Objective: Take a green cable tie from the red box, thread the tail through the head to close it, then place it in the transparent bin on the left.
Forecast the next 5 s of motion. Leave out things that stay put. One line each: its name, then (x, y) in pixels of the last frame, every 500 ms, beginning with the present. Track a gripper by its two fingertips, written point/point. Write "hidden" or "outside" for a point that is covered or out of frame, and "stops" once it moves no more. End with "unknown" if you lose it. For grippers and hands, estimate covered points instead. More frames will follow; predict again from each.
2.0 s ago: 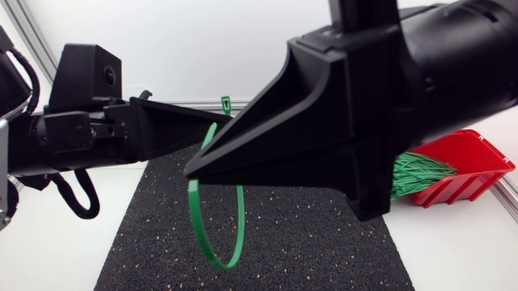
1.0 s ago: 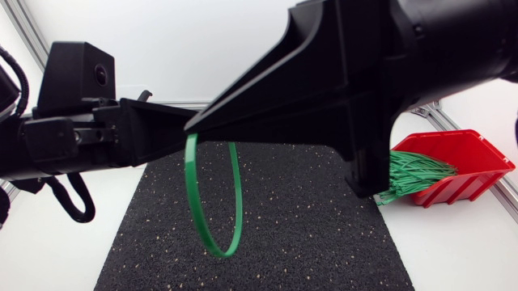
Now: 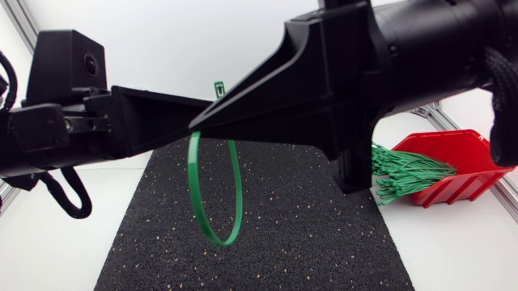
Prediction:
green cable tie: (215, 168) (217, 172) (218, 175) (218, 173) (217, 171) (216, 171) (216, 174) (206, 174) (210, 171) (218, 169) (220, 168)
robot's left gripper: (231, 113)/(231, 113) (234, 116)/(234, 116) (234, 120)/(234, 120) (235, 121)/(235, 121) (234, 120)/(234, 120) (231, 118)/(231, 118) (232, 125)/(232, 125) (222, 126)/(222, 126) (222, 124)/(222, 124) (230, 126)/(230, 126) (226, 123)/(226, 123)
robot's right gripper: (184, 130)/(184, 130) (185, 134)/(185, 134) (186, 131)/(186, 131) (187, 123)/(187, 123) (189, 122)/(189, 122) (191, 124)/(191, 124) (197, 112)/(197, 112) (196, 103)/(196, 103) (182, 96)/(189, 112) (180, 90)/(197, 128) (195, 99)/(210, 135)

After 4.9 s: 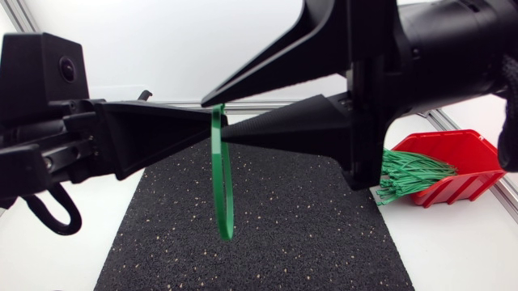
green cable tie: (222, 168) (216, 166) (218, 168) (222, 171) (225, 171) (226, 165) (234, 168) (245, 174) (241, 170) (231, 159) (168, 125)
robot's left gripper: (229, 124)/(229, 124) (224, 123)/(224, 123) (227, 126)/(227, 126) (231, 128)/(231, 128) (233, 132)/(233, 132) (235, 134)/(235, 134) (235, 134)/(235, 134) (237, 138)/(237, 138) (242, 137)/(242, 137) (229, 143)/(229, 143) (165, 118)/(165, 118)
robot's right gripper: (193, 100)/(209, 136) (231, 76)/(240, 109) (224, 84)/(233, 110) (205, 84)/(216, 114) (207, 94)/(212, 106) (213, 100)/(213, 101) (213, 109)/(213, 109) (212, 118)/(212, 118) (206, 86)/(226, 132) (262, 79)/(286, 133) (296, 139)/(334, 164)

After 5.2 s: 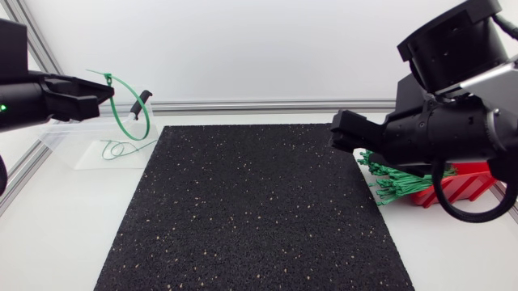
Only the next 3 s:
green cable tie: (128, 104) (98, 80) (92, 86) (114, 130) (119, 151) stops
robot's left gripper: (116, 94)/(116, 94) (52, 50)/(52, 50) (68, 66)/(79, 67) (67, 78)/(105, 83) (67, 94)/(111, 100) (64, 126)/(110, 131) (52, 149)/(101, 153)
robot's right gripper: (323, 144)/(366, 160) (363, 140)/(412, 146) (364, 142)/(414, 146) (374, 142)/(423, 144) (399, 146)/(450, 149) (421, 151)/(473, 156) (417, 163)/(466, 167)

